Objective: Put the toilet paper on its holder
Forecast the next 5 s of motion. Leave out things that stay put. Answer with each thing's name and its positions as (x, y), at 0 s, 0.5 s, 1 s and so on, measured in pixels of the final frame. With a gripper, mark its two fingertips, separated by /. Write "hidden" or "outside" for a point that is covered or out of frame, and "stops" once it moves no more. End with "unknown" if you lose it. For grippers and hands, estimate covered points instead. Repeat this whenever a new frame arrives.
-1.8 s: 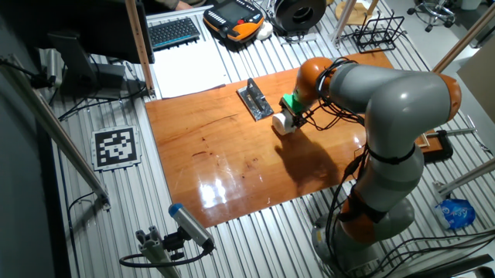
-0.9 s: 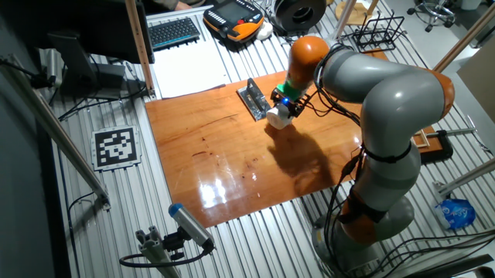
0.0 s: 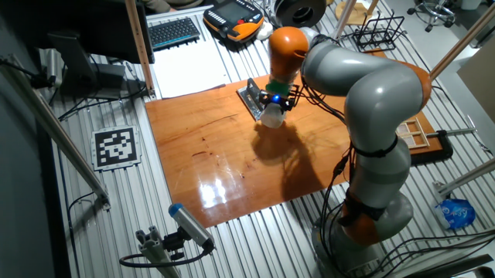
white toilet paper roll: (272, 115) (270, 116) (268, 116) (267, 117) (266, 115) (266, 112) (267, 110) (269, 109) stops
gripper: (266, 109)/(280, 114) (263, 111)/(278, 113) (260, 113)/(276, 113) (258, 114)/(273, 112) (259, 114)/(272, 111) (260, 113)/(273, 108) (262, 113)/(274, 107) (264, 112)/(276, 106) stops

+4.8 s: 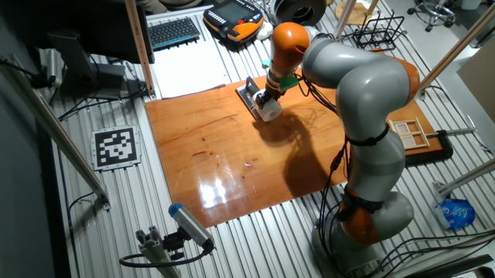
white toilet paper roll: (268, 105) (268, 105) (268, 105) (268, 105) (268, 105) (268, 105) (266, 104) (263, 101) (259, 97) stops
gripper: (261, 108)/(273, 103) (261, 108)/(274, 103) (261, 108)/(274, 103) (262, 108)/(274, 102) (262, 108)/(274, 102) (262, 108)/(274, 102) (260, 106)/(273, 101) (256, 103)/(269, 98) (253, 98)/(265, 93) (252, 96)/(264, 91) (250, 94)/(263, 90)

